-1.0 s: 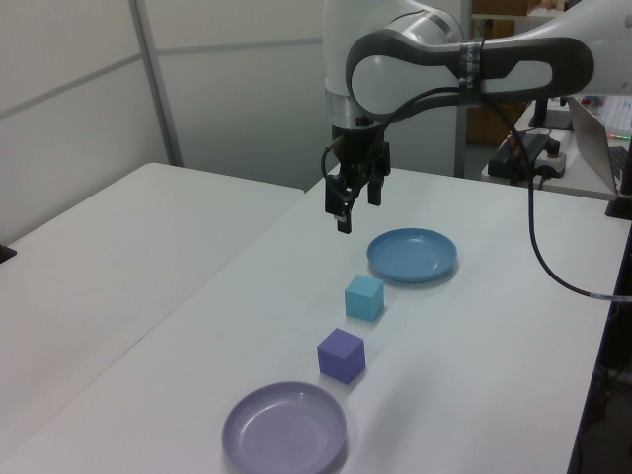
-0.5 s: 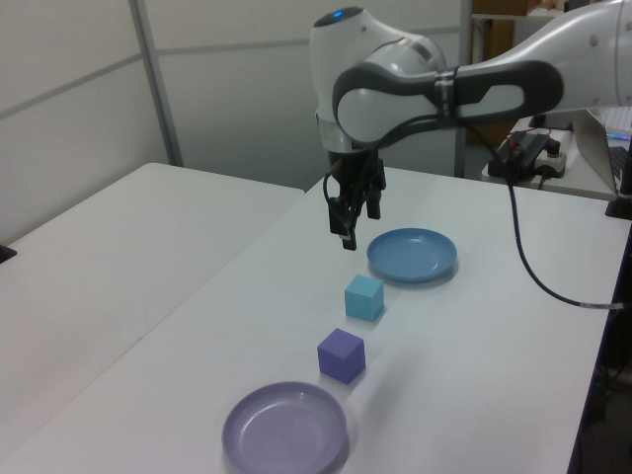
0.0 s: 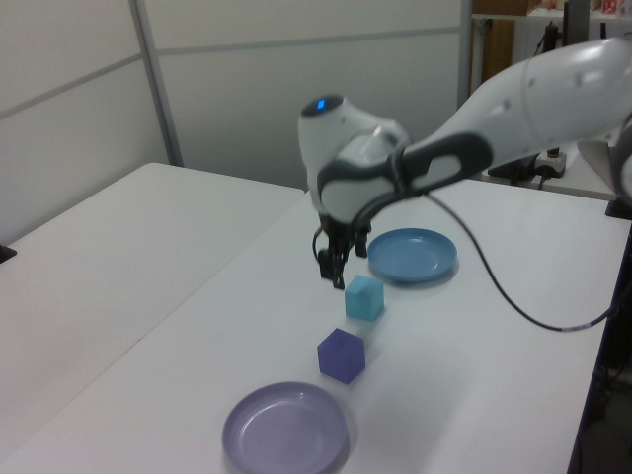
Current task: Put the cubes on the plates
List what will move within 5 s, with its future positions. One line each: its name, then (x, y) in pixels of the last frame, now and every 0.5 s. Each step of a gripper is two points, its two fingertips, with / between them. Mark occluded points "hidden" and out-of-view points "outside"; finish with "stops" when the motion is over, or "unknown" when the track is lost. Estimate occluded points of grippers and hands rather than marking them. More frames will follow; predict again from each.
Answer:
light blue cube: (364, 298) (366, 297) (364, 294) (365, 262) (416, 243) (420, 250) stops
gripper: (362, 258)/(341, 287) (376, 266)/(354, 294) (383, 284)/(365, 310) (376, 249)/(360, 265) (430, 237)/(415, 252) (419, 221)/(394, 241) (358, 283)/(328, 305) (363, 330)/(332, 357) (361, 326)/(330, 353) (365, 309)/(333, 335) (358, 336)/(328, 364)

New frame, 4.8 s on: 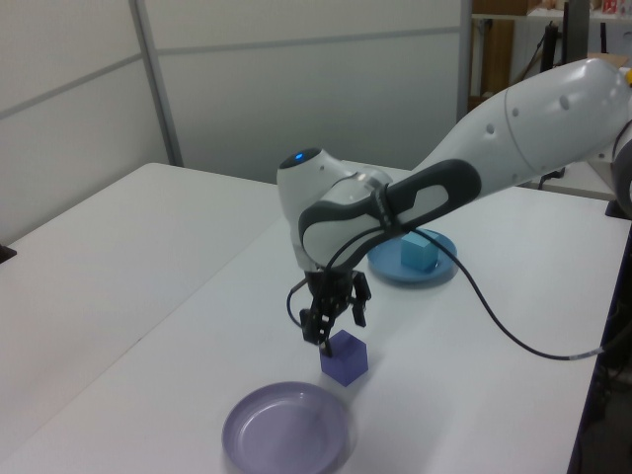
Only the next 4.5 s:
purple cube: (344, 357) (344, 355) (327, 359) (306, 386) (298, 404) stops
gripper: (360, 327)/(329, 355) (357, 340)/(334, 363) (337, 334)/(319, 353) (317, 368)/(299, 394) (300, 353)/(274, 393) (352, 234)/(324, 265) (381, 190)/(351, 215) (378, 194)/(348, 216) (374, 197)/(345, 221) (374, 197)/(345, 221)

